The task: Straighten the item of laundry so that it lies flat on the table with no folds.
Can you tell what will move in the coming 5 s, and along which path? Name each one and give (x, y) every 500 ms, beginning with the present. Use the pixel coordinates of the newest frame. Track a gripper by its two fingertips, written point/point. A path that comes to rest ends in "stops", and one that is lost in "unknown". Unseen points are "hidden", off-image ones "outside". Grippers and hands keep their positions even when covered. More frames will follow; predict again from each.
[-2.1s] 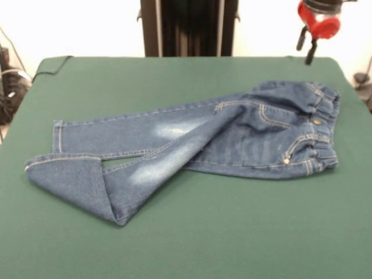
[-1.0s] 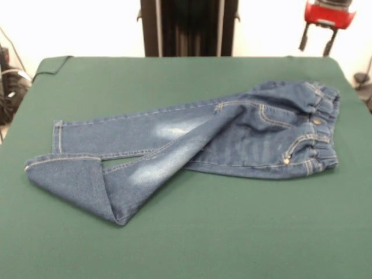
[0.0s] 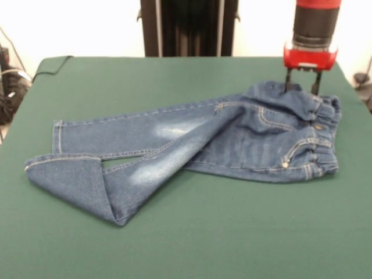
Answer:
blue jeans: (190, 146) (191, 148) (191, 148) (191, 148) (191, 148) (191, 148) (191, 148) (191, 148) (194, 148) (198, 148) (198, 148)
robot gripper: (287, 93)/(314, 96) (288, 96)/(315, 101) (309, 91)/(333, 96) (360, 87)/(371, 93) outside (315, 90)/(342, 96) (239, 104)/(271, 111) (204, 121)/(234, 125) (217, 135)/(245, 138) (232, 141)/(259, 145) (234, 139)/(259, 146)

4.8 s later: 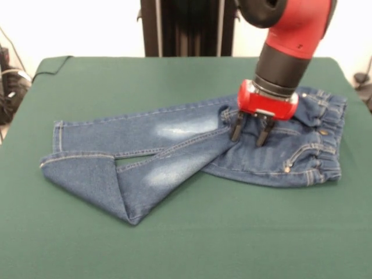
blue jeans: (198, 148) (198, 148) (198, 148) (199, 148) (200, 148) (203, 149) (206, 150) (206, 150) (207, 151) stops
robot gripper: (234, 140)/(259, 145) (234, 138)/(259, 146) (235, 137)/(259, 146) (236, 137)/(260, 147) (238, 137)/(262, 149) (247, 143)/(269, 154) (254, 147)/(275, 158) (255, 148)/(276, 160) (255, 151)/(277, 162) (255, 153)/(269, 163) (258, 156)/(272, 162)

